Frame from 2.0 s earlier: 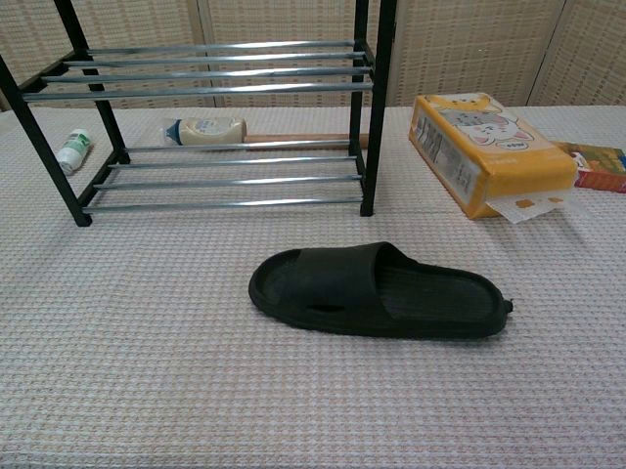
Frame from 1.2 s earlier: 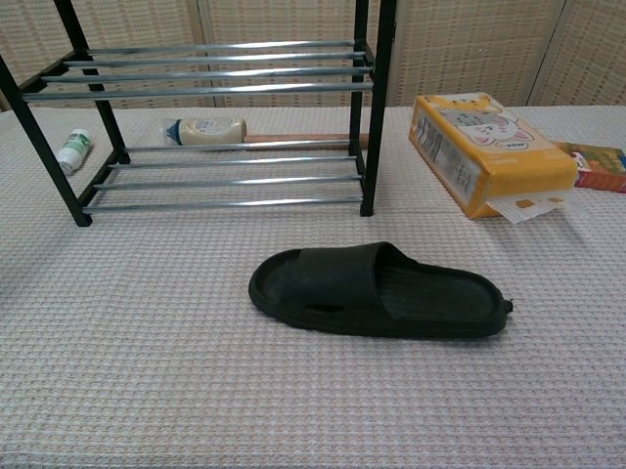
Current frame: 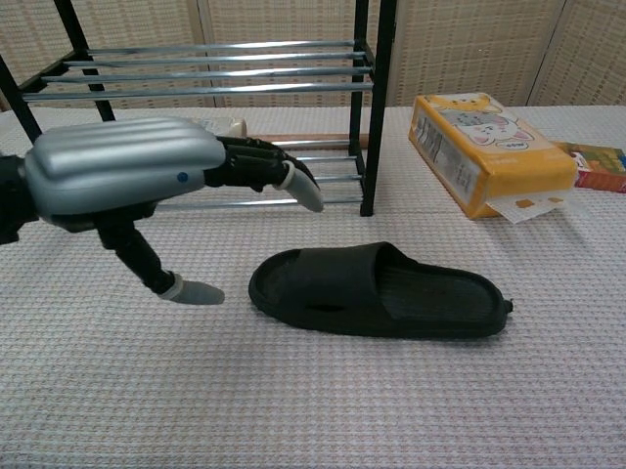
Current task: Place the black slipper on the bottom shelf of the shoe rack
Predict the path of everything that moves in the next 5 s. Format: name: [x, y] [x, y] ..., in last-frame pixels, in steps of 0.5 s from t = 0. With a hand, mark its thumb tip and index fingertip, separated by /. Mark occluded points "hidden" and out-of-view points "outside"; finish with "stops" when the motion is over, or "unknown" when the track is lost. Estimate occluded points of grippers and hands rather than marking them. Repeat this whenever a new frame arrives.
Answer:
black slipper: [376, 293] [376, 293] [376, 293] [373, 296] [297, 294] [221, 292] [202, 292] stops
silver robot hand: [221, 297]/[320, 209] [297, 319]/[393, 248] [321, 336]/[405, 284] [302, 334]/[371, 299] [209, 315]/[263, 289] [136, 300]/[200, 269] [127, 304]/[215, 254] [103, 306]/[207, 271] [113, 319]/[225, 304] [136, 328]/[242, 333] [144, 332]/[239, 341]

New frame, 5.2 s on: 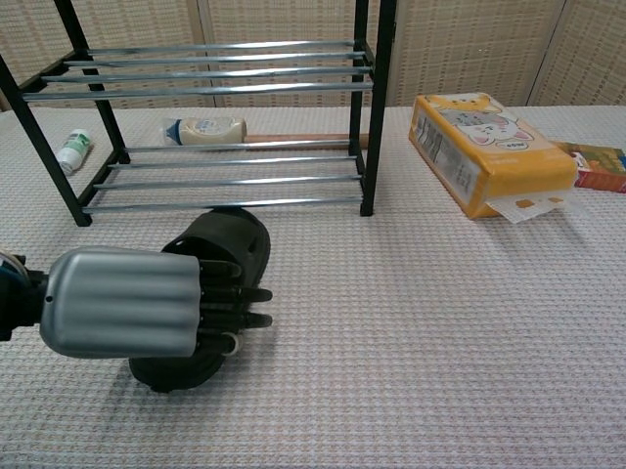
black slipper: [202, 294] [207, 309] [176, 299] [165, 261] [176, 218] [191, 175] [199, 176] [202, 167] [196, 165] [197, 174] [197, 174]
silver robot hand: [148, 334]/[238, 345] [140, 350]/[244, 361] [103, 340]/[217, 341] [91, 306]/[210, 295] [116, 262]/[223, 242] [148, 217]/[239, 190] [158, 214]/[241, 192] [163, 205]/[244, 185] [156, 200]/[237, 180] [143, 207]/[237, 178] [130, 219]/[231, 175]

